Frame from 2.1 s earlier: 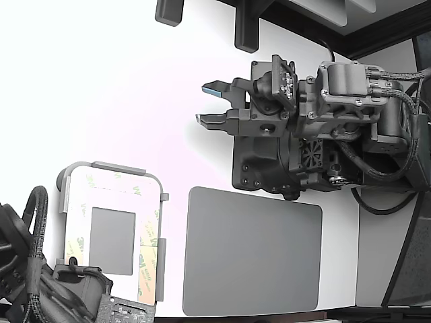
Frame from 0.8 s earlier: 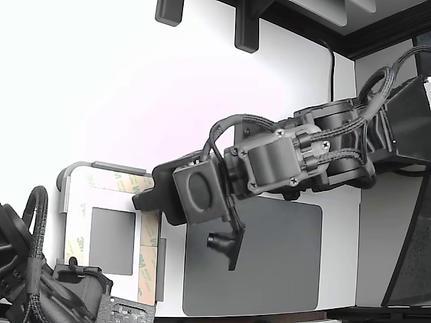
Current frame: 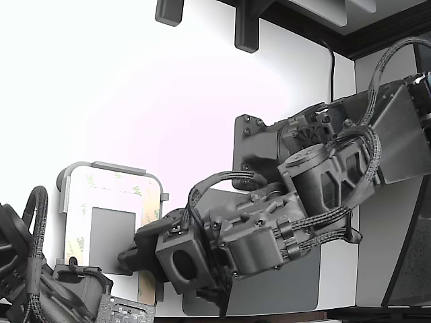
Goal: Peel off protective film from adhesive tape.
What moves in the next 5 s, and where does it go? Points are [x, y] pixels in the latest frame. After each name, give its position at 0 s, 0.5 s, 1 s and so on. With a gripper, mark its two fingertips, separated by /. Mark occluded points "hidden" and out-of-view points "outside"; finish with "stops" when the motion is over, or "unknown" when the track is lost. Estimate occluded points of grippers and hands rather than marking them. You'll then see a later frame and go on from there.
right gripper: [123, 255]/[119, 259] [127, 272]/[123, 276] [127, 280]/[124, 284] [124, 285]/[121, 289] [123, 288]/[120, 291] stops

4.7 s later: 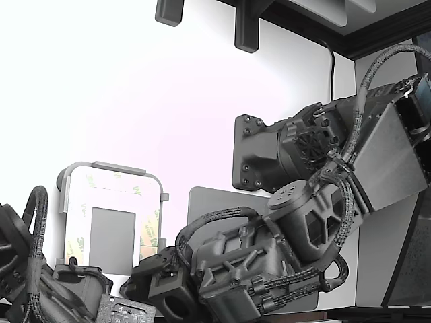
right gripper: [124, 289]/[121, 293] [125, 289]/[122, 292] [125, 290]/[122, 293] [125, 291]/[122, 294] [124, 290]/[121, 294] [125, 291]/[121, 294] [127, 292]/[124, 295] [129, 293]/[126, 296] stops

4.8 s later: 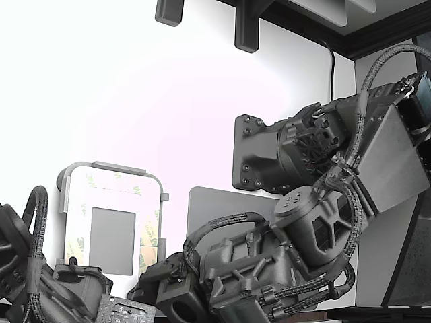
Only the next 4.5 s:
right gripper: [130, 294]/[128, 297] [132, 294]/[130, 296] [133, 293]/[132, 295] [133, 292]/[132, 294] [131, 291]/[130, 293] [130, 289]/[128, 291] [128, 286]/[126, 288] [130, 278]/[128, 280] [162, 248]/[161, 255] [217, 211]/[217, 224]

